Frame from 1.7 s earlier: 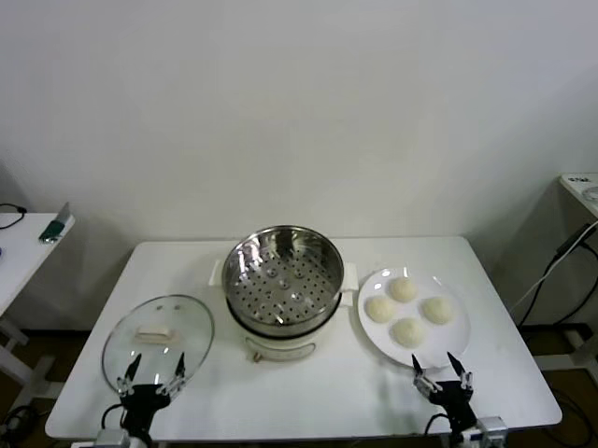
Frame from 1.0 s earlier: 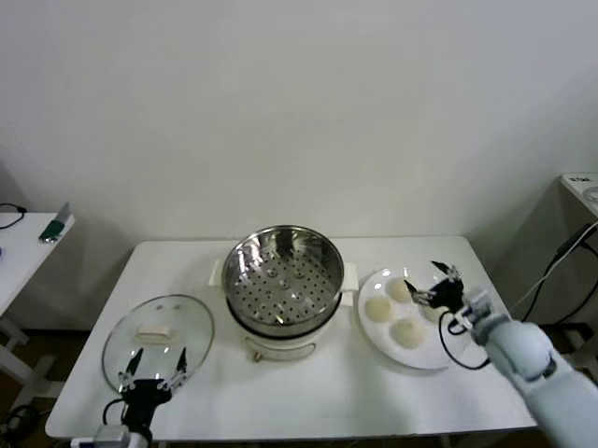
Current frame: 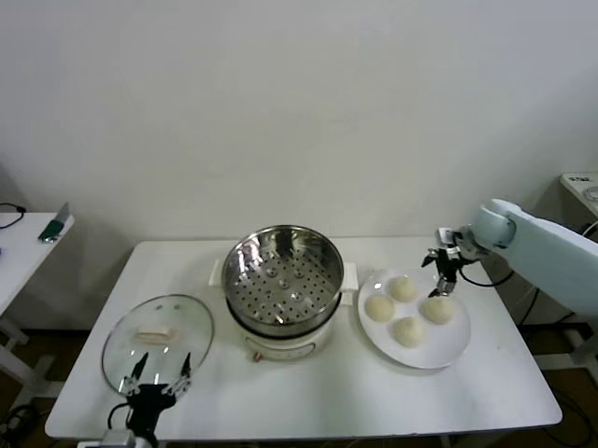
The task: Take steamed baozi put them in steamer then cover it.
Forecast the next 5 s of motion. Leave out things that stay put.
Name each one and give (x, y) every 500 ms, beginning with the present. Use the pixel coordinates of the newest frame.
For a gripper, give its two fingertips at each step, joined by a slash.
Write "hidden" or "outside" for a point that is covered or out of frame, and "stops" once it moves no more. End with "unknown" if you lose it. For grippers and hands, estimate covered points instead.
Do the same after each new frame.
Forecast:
white baozi: (403, 289) (402, 289) (399, 288) (389, 266) (352, 225) (297, 240) (287, 251) (285, 256) stops
robot's right gripper: (418, 267)/(423, 297) (405, 273)/(409, 301) (399, 275)/(402, 299) (394, 258)/(399, 279) (324, 209)/(343, 229) (281, 239)/(307, 247) (273, 254)/(298, 258) (265, 254)/(297, 260) (307, 224)/(339, 242) (377, 255)/(393, 287) (389, 284)/(396, 315)

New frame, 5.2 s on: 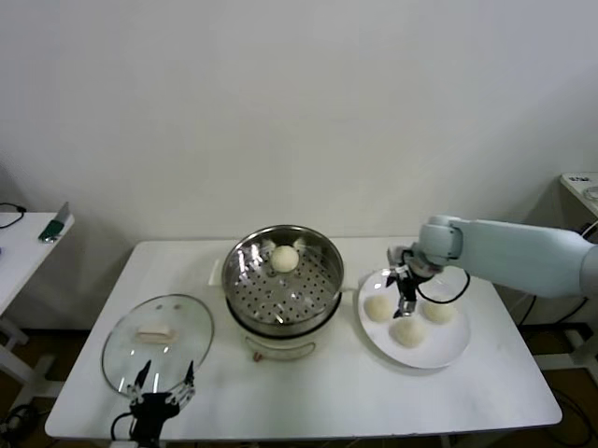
white baozi: (379, 308) (379, 307) (385, 279) (338, 230) (277, 245) (258, 268) (252, 278) stops
robot's right gripper: (386, 288)/(391, 318) (380, 295)/(382, 316) (386, 270)/(389, 290) (342, 208)/(345, 230) (274, 237)/(277, 260) (256, 257)/(259, 279) (251, 263)/(255, 289) (293, 244)/(302, 276) (393, 275)/(404, 309) (409, 304)/(417, 338) (406, 313)/(412, 346)

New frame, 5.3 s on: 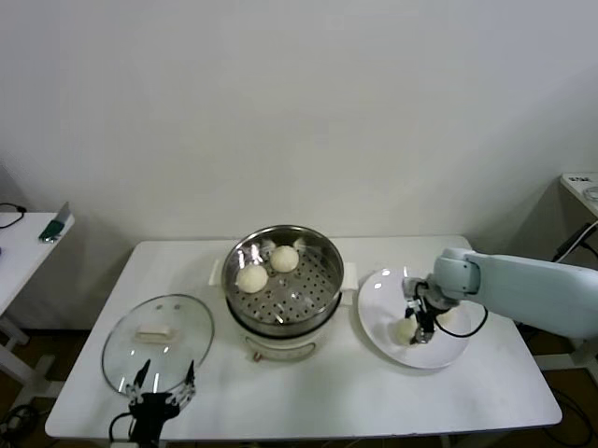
white baozi: (408, 331) (405, 288) (337, 246) (292, 294) (280, 305) stops
white baozi: (437, 310) (437, 310) (437, 310) (437, 310) (437, 310) (437, 310) (437, 310) (437, 310) (437, 310) (436, 309) (409, 257)
robot's right gripper: (405, 318)/(410, 344) (397, 275)/(406, 299) (315, 239)/(340, 258) (276, 292)/(306, 300) (266, 303)/(295, 309) (272, 281)/(309, 291) (374, 234)/(400, 260) (432, 268)/(446, 298) (439, 290)/(448, 321) (435, 298)/(440, 320) (413, 253)/(418, 274)

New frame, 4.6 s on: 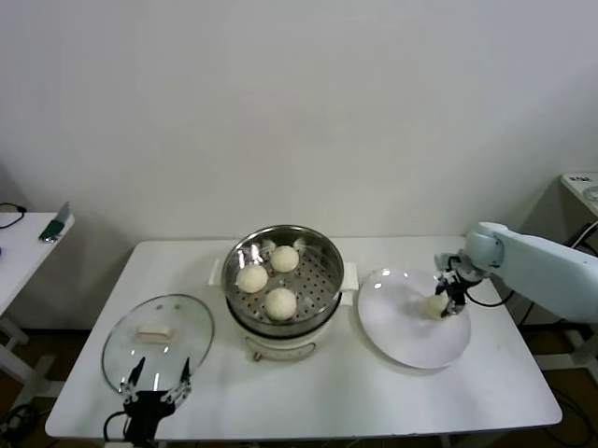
white baozi: (436, 306) (402, 245) (323, 245) (309, 267) (311, 278) stops
robot's left gripper: (143, 360)/(186, 360) (143, 355)/(186, 356) (141, 353)/(184, 353) (138, 355)/(181, 355) (138, 355)/(181, 354) (137, 352)/(181, 352) (123, 338)/(168, 337) (111, 320)/(158, 322) (89, 315)/(136, 320) (106, 314)/(138, 329) (126, 330)/(143, 348)
robot's right gripper: (435, 296)/(440, 317) (400, 238)/(404, 260) (323, 234)/(330, 259) (308, 257)/(315, 280) (308, 268)/(316, 291) (299, 251)/(308, 283) (298, 185)/(286, 217) (392, 177)/(364, 197) (444, 266)/(411, 274) (456, 318)/(421, 322) (465, 336)/(428, 337)

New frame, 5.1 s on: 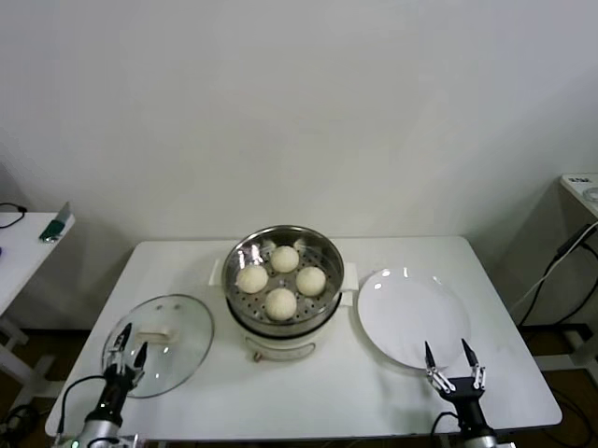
glass lid with cream handle: (158, 345) (158, 345) (158, 345) (152, 337) (139, 299) (175, 273) (240, 265) (278, 269) (284, 273) stops
robot's left gripper: (129, 328)/(145, 346) (137, 315)/(150, 333) (142, 316)/(148, 326) (143, 319)/(145, 320) (122, 281)/(123, 283) (145, 244)/(146, 246) (217, 236)/(218, 239) (264, 240)/(265, 243) (274, 244)/(274, 247) (272, 246)/(272, 248) (274, 245)/(276, 253)
robot's right gripper: (466, 339)/(429, 340) (473, 345)/(435, 345) (472, 346)/(434, 345) (472, 343)/(433, 343) (476, 346)/(437, 345) (469, 342)/(431, 343) (470, 336)/(431, 336) (476, 334)/(437, 332) (485, 333)/(445, 330) stops

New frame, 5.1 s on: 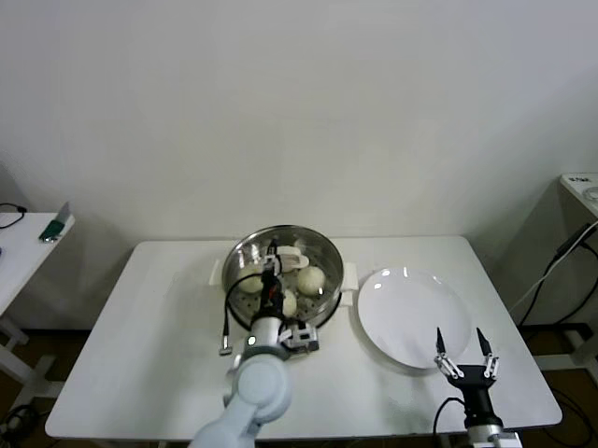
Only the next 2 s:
robot's left gripper: (273, 244)/(276, 256) (250, 240)/(267, 266) (165, 253)/(205, 269) (138, 307)/(179, 311) (141, 335)/(181, 335)
robot's right gripper: (482, 330)/(442, 328) (474, 330)/(434, 328) (464, 330)/(425, 329) (462, 338)/(423, 337) (462, 339)/(423, 338)

